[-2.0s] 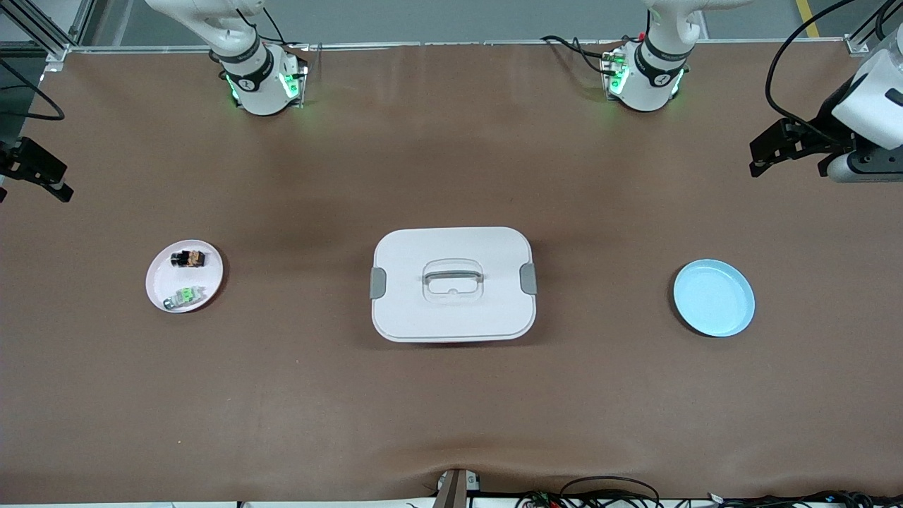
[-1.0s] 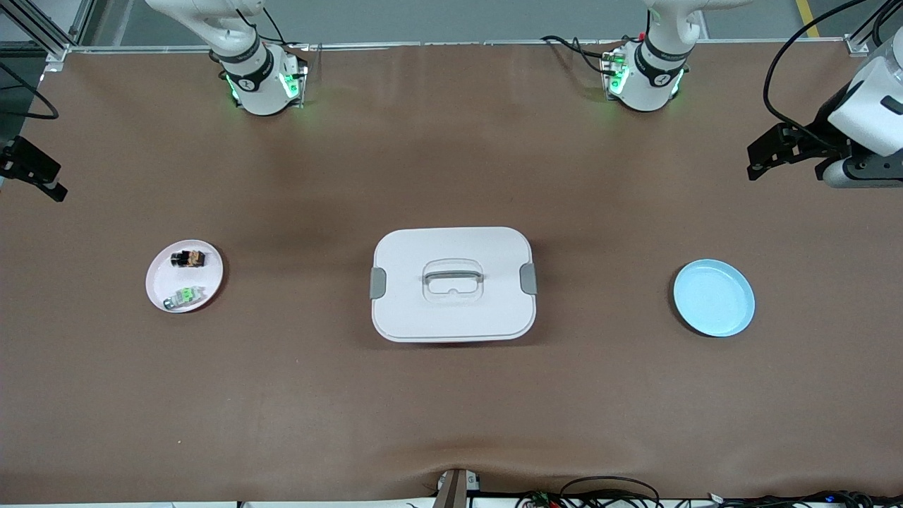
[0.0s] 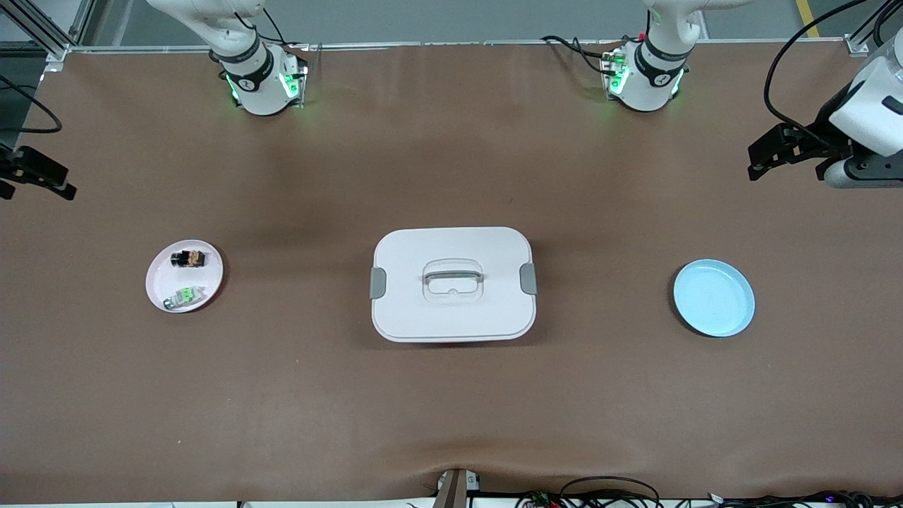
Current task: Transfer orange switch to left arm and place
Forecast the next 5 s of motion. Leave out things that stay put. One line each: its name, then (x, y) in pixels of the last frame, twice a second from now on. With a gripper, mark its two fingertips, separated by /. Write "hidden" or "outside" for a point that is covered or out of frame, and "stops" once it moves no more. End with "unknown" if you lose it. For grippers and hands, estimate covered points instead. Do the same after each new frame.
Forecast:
robot's right gripper: (12, 194)/(70, 196) (64, 224)/(114, 223) (104, 251)/(149, 245) (132, 270)/(173, 264) (142, 270)/(180, 265) (154, 262)/(190, 257) (158, 259)/(193, 255) (165, 259)/(199, 256) (169, 260)/(202, 257) (172, 256)/(206, 253) (177, 256)/(203, 254)

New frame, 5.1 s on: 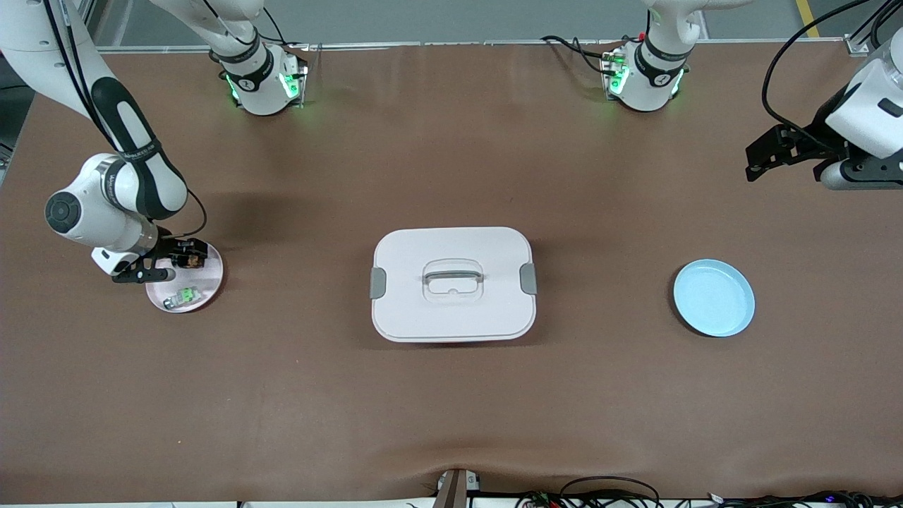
orange and black switch: (189, 258) (186, 259) (170, 254) (176, 238) (232, 219) (321, 196) (394, 202) (453, 210) (479, 212) (498, 213) (512, 213)
robot's left gripper: (751, 176)/(812, 176) (751, 176)/(812, 176) (751, 176)/(813, 176) (751, 176)/(813, 176) (751, 176)/(812, 176) (751, 176)/(812, 176) (734, 175)/(793, 178) (681, 170)/(735, 181) (613, 173)/(661, 190) (557, 176)/(598, 196) (539, 180)/(568, 205)
robot's right gripper: (177, 256)/(202, 254) (176, 258)/(201, 256) (157, 252)/(185, 248) (140, 233)/(172, 230) (209, 207)/(245, 212) (301, 176)/(331, 191) (387, 178)/(410, 202) (458, 187)/(473, 216) (506, 190)/(515, 221) (520, 195)/(528, 227) (521, 194)/(531, 225)

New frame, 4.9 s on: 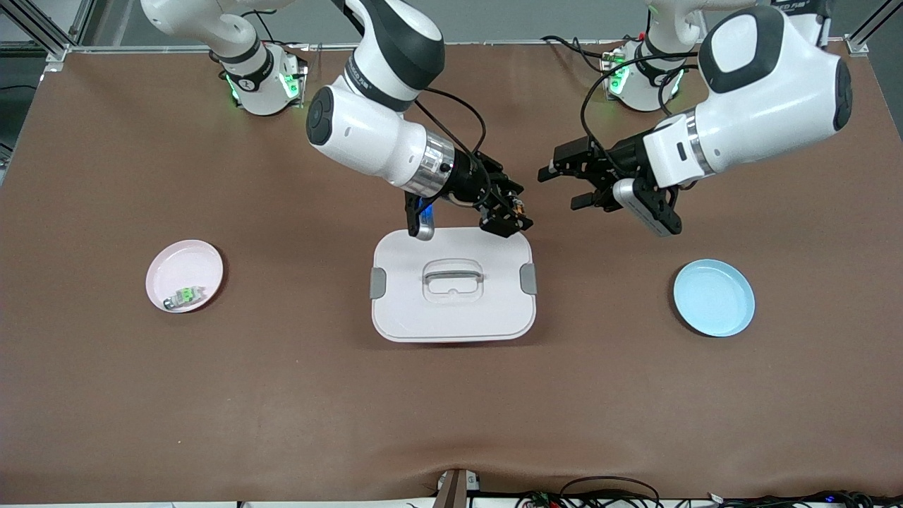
orange and black switch: (512, 213) (512, 213) (512, 213) (512, 213) (512, 213) (512, 213) (512, 213) (521, 221) (544, 241) (585, 260) (653, 278)
robot's left gripper: (541, 176)/(572, 202) (533, 185)/(557, 208) (518, 193)/(541, 212) (505, 196)/(527, 213) (499, 201)/(520, 216) (499, 208)/(513, 218) (501, 210)/(512, 218) (501, 210)/(512, 218) (517, 223)/(529, 231) (573, 255)/(586, 262) (645, 270)/(659, 278)
robot's right gripper: (521, 194)/(530, 225) (521, 194)/(531, 225) (521, 194)/(530, 225) (521, 195)/(530, 226) (521, 195)/(530, 226) (520, 197)/(529, 228) (520, 198)/(529, 229) (516, 194)/(527, 233) (495, 196)/(505, 240) (413, 185)/(433, 226) (314, 195)/(352, 218)

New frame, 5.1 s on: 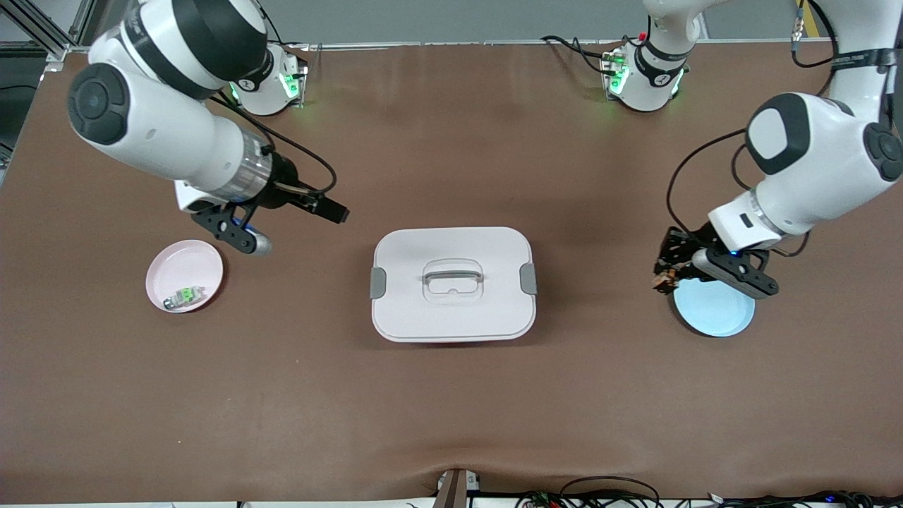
orange and black switch: (665, 281) (699, 285) (719, 287) stops
robot's left gripper: (656, 271)/(671, 279) (696, 274)/(710, 284) (724, 275)/(734, 288) (721, 284)/(727, 298) (718, 289)/(721, 303) (716, 287)/(718, 300) (713, 286)/(713, 299) (716, 285)/(717, 301) (729, 283)/(734, 319) (735, 282)/(755, 320) (736, 287)/(772, 322)
robot's right gripper: (306, 194)/(345, 215) (222, 201)/(266, 210) (139, 202)/(186, 203) (83, 195)/(134, 195) (54, 180)/(108, 180) (36, 174)/(93, 174) stops

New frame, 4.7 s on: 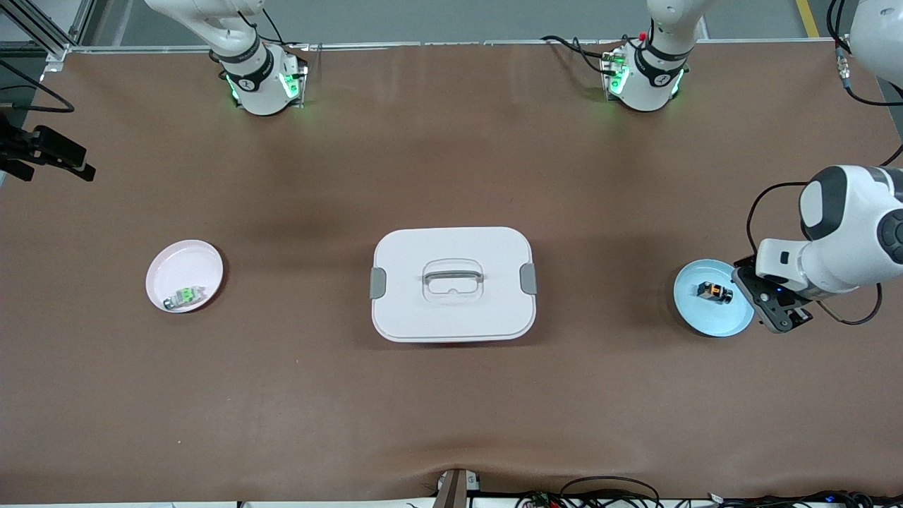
robot's left gripper: (735, 282)/(763, 319) (731, 290)/(774, 319) (724, 292)/(775, 307) (702, 291)/(753, 293) (694, 281)/(749, 283) (697, 268)/(756, 267) (724, 217)/(784, 213) (745, 167)/(806, 167) (749, 139)/(810, 140) (750, 138)/(812, 138) (756, 148)/(818, 149)

